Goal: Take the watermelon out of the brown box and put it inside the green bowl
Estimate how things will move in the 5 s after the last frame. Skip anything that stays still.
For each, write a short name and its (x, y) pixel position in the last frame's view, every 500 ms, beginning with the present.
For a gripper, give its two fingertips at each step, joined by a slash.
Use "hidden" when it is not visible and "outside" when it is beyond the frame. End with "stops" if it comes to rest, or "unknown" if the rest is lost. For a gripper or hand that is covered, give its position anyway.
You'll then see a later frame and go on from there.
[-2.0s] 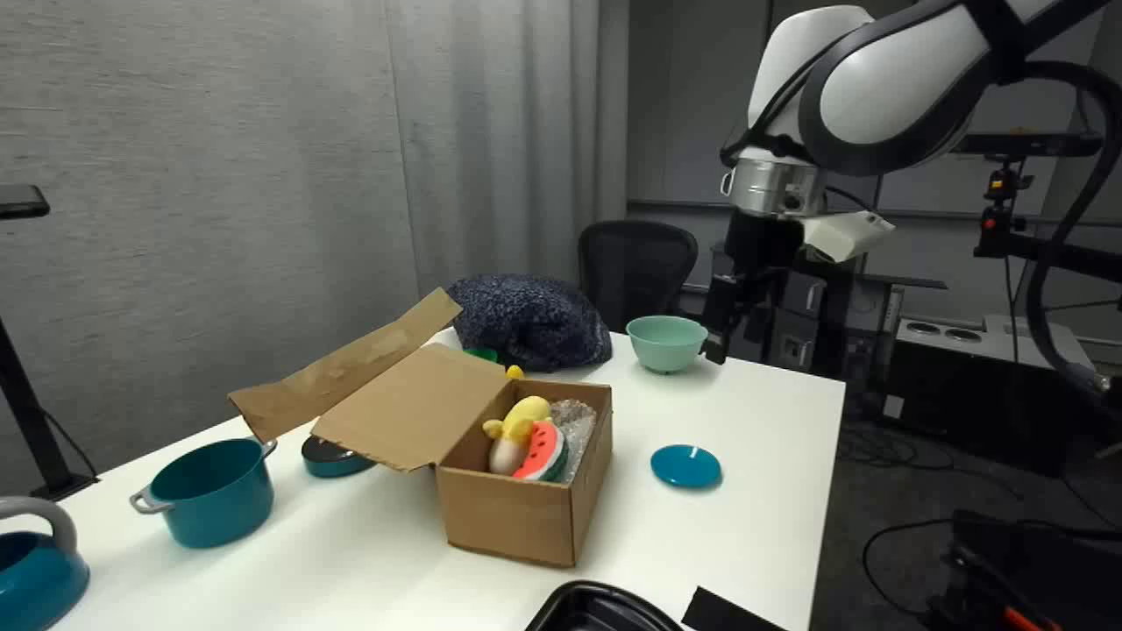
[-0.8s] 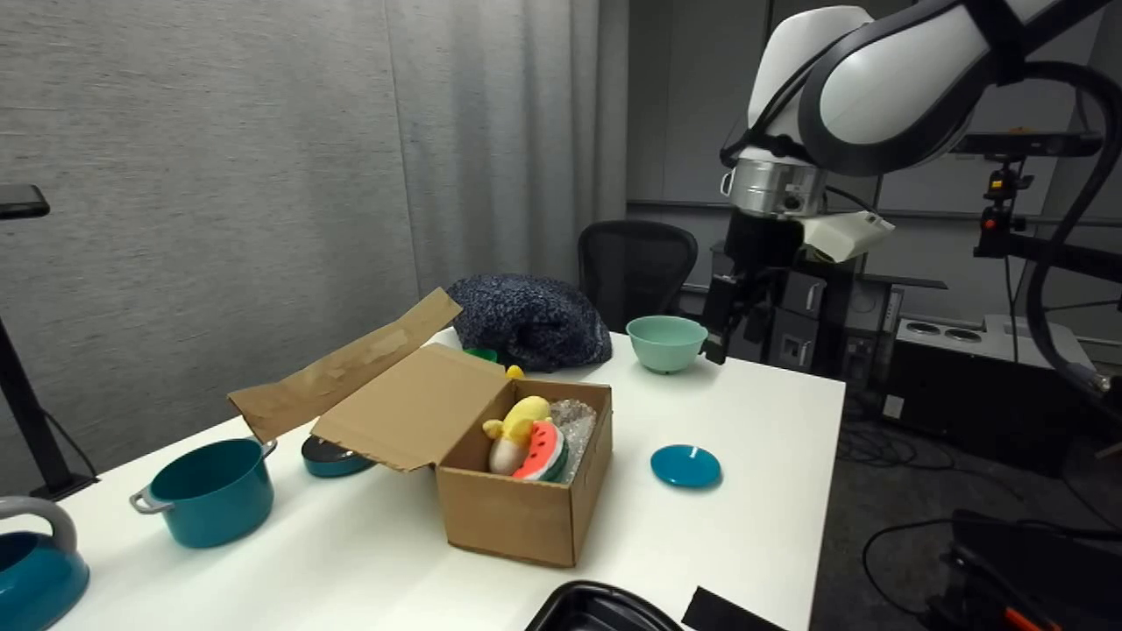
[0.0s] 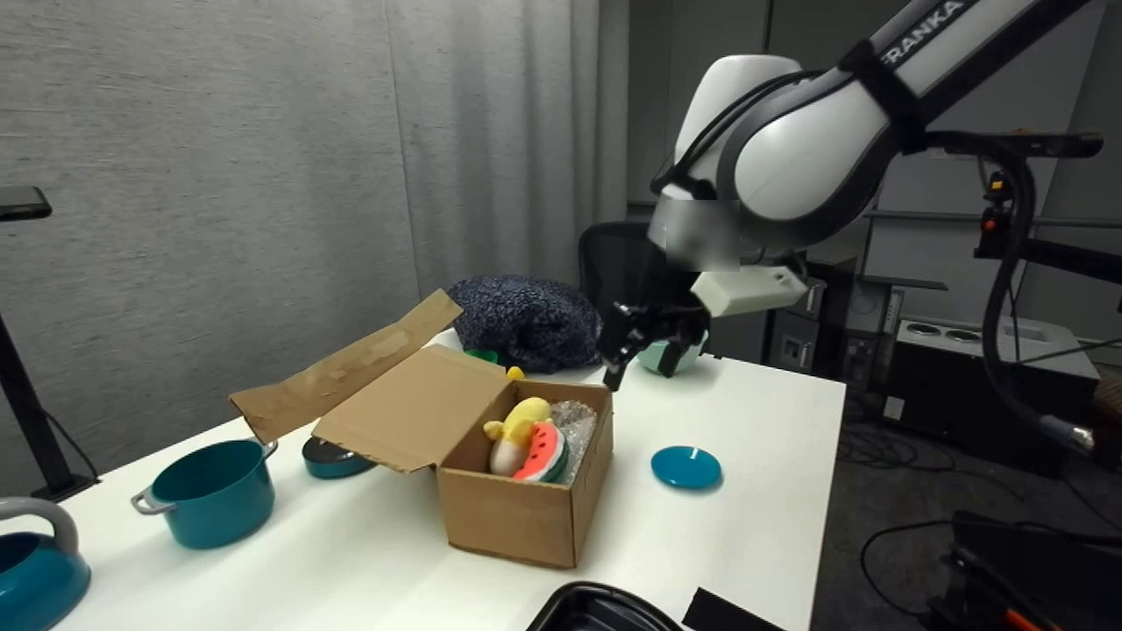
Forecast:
plush watermelon slice: (542, 454) (542, 454) (542, 454) (542, 454) (549, 456) (555, 454) (556, 454) (556, 454) (539, 463) (522, 474) (512, 461)
gripper: (663, 373)/(612, 386) (585, 432)/(525, 450) (594, 416)/(532, 424) (589, 405)/(530, 398) (584, 432)/(525, 428) (597, 425)/(572, 426) (604, 408)/(575, 413) (589, 425)/(534, 437) (565, 469)/(522, 484) (528, 478)/(516, 483) (512, 469)/(505, 472)

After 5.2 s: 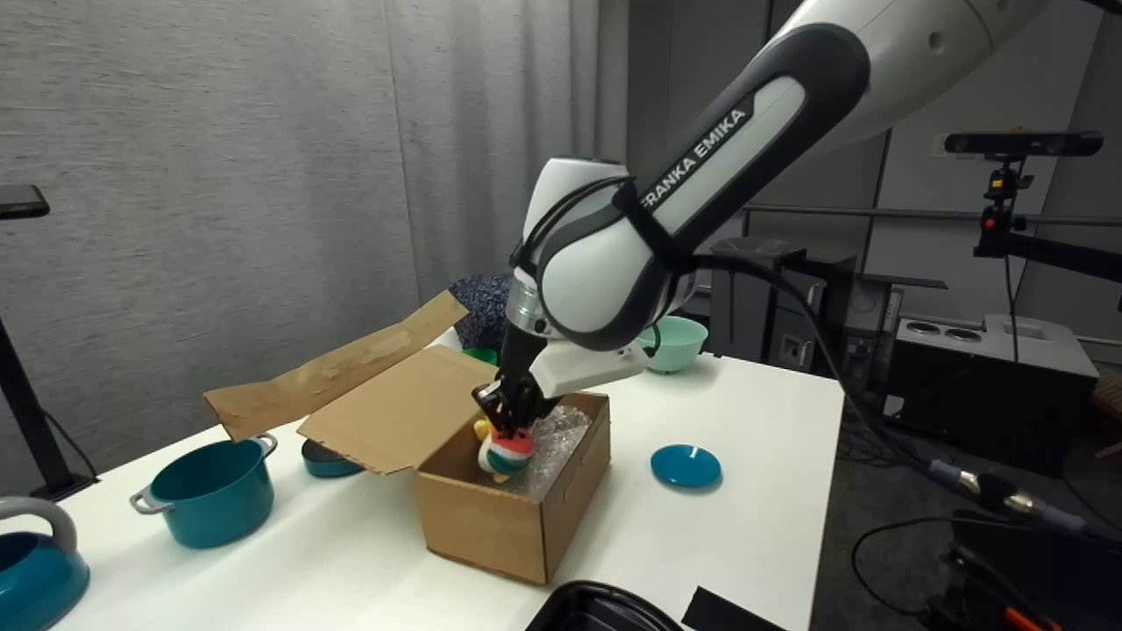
plush watermelon slice: (510, 449) (533, 372) (564, 333) (586, 321) (586, 323) (629, 295) (673, 268) (655, 290) (647, 302) (655, 303) (663, 329)
gripper: (515, 445)/(508, 447) (536, 372)/(529, 373) (571, 334)/(565, 334) (593, 321)/(586, 320) (593, 322)/(586, 321) (656, 286)/(650, 285) (690, 268)/(684, 267) (662, 301)/(657, 299) (658, 301)/(653, 299) (669, 309)/(663, 307) (687, 307)/(659, 299)

